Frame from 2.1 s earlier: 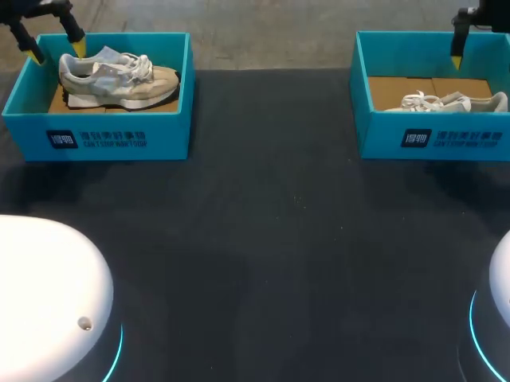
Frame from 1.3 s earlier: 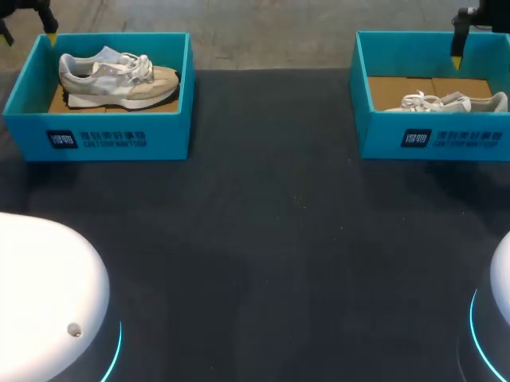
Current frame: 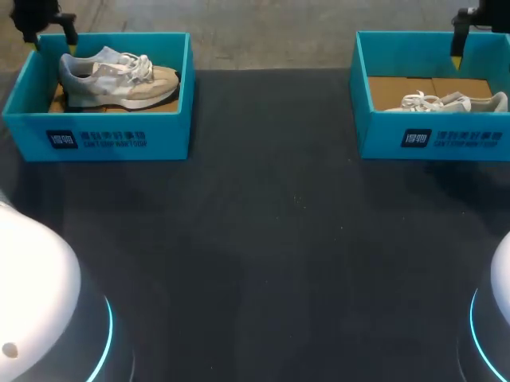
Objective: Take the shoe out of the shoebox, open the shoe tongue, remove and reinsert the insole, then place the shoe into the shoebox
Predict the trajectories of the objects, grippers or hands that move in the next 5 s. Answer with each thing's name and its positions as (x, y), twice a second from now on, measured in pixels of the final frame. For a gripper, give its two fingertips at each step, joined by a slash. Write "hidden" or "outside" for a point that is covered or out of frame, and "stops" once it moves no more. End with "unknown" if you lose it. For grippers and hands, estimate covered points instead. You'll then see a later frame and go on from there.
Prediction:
white and beige sneaker: (119, 81) (119, 81) (119, 81) (119, 81) (119, 81) (119, 81) (120, 80) (120, 80) (116, 74) (113, 58) (111, 40)
robot's left gripper: (70, 52)/(40, 50) (73, 59)/(48, 58) (75, 67)/(53, 65) (77, 75)/(55, 73) (79, 81)/(60, 80) (81, 84)/(59, 83) (73, 86)/(63, 85) (71, 82)/(64, 82) (65, 78)/(58, 77) (66, 63)/(59, 63) (58, 42)/(50, 42)

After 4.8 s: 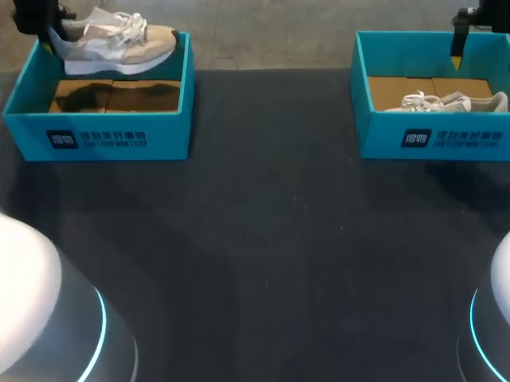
white and beige sneaker: (112, 45) (111, 31) (124, 52) (136, 73) (149, 95) (150, 101) (174, 133) (204, 168) (227, 193) (248, 215) (260, 220)
robot's left gripper: (62, 51)/(55, 51) (55, 34)/(47, 33) (55, 29)/(47, 29) (63, 54)/(54, 53) (79, 93)/(70, 92) (78, 96)/(69, 95) (94, 121)/(85, 119) (129, 170)/(119, 169) (151, 198)/(141, 197) (171, 214)/(161, 214) (184, 221)/(175, 221)

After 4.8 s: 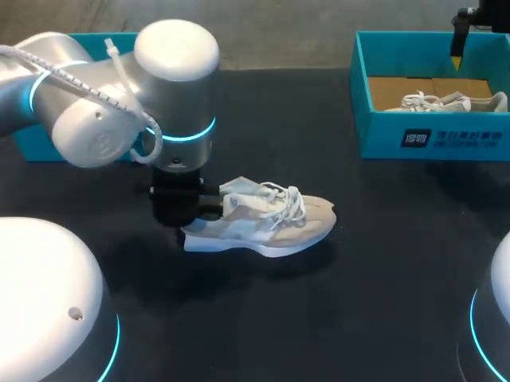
white and beige sneaker: (257, 219) (265, 221) (272, 232) (277, 240) (281, 243) stops
robot's left gripper: (180, 221)/(171, 220) (189, 223)/(180, 223) (198, 230)/(189, 230) (205, 236)/(197, 235) (211, 236)/(203, 235) (226, 225)/(189, 222) (217, 205)/(172, 211) (198, 178)/(155, 198) (196, 179)/(152, 197) (186, 176)/(148, 203) (166, 190)/(139, 227)

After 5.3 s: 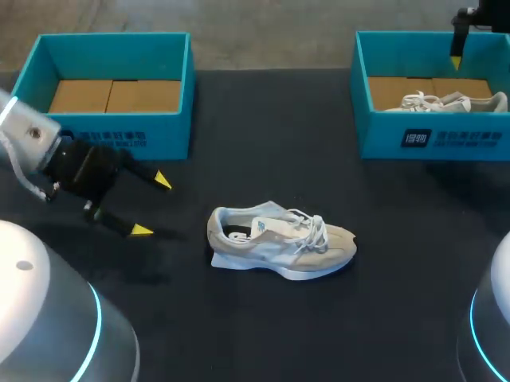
robot's left gripper: (167, 191)/(150, 231) (175, 201)/(167, 239) (182, 209)/(170, 246) (189, 214)/(180, 249) (174, 216)/(165, 250) (171, 218)/(161, 252) (171, 218)/(161, 251) (181, 216)/(171, 248) (198, 219)/(188, 251) (212, 216)/(204, 247) (221, 220)/(213, 251)

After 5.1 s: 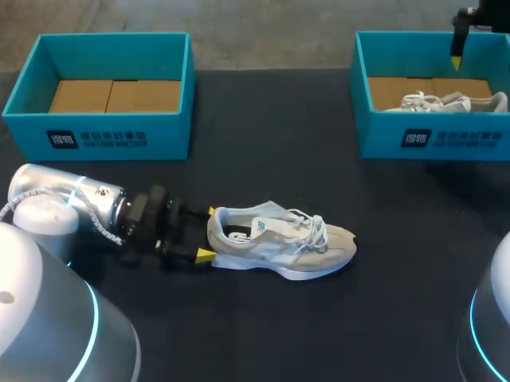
robot's left gripper: (223, 222)/(215, 253) (230, 224)/(224, 256) (239, 227)/(233, 258) (242, 228)/(237, 259) (245, 227)/(239, 258) stops
robot's right gripper: (460, 67)/(508, 70) (460, 67)/(508, 70) (460, 67)/(508, 70) (460, 67)/(508, 70) (460, 67)/(508, 70) (460, 67)/(508, 70) (460, 67)/(508, 70) (460, 67)/(508, 70) (453, 60)/(504, 65) (409, 71)/(457, 83) (360, 98)/(403, 115)

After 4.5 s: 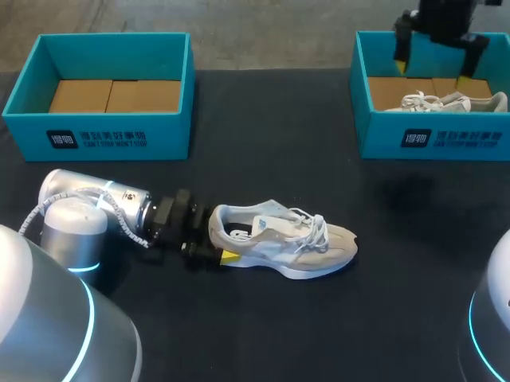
robot's right gripper: (409, 71)/(457, 83) (360, 98)/(403, 115) (346, 123)/(390, 140) (320, 144)/(365, 154) (320, 143)/(365, 154) (309, 152)/(354, 161) (279, 177)/(324, 185) (265, 188)/(309, 196) (257, 200)/(302, 206) (245, 207)/(290, 211) (245, 212)/(289, 214)

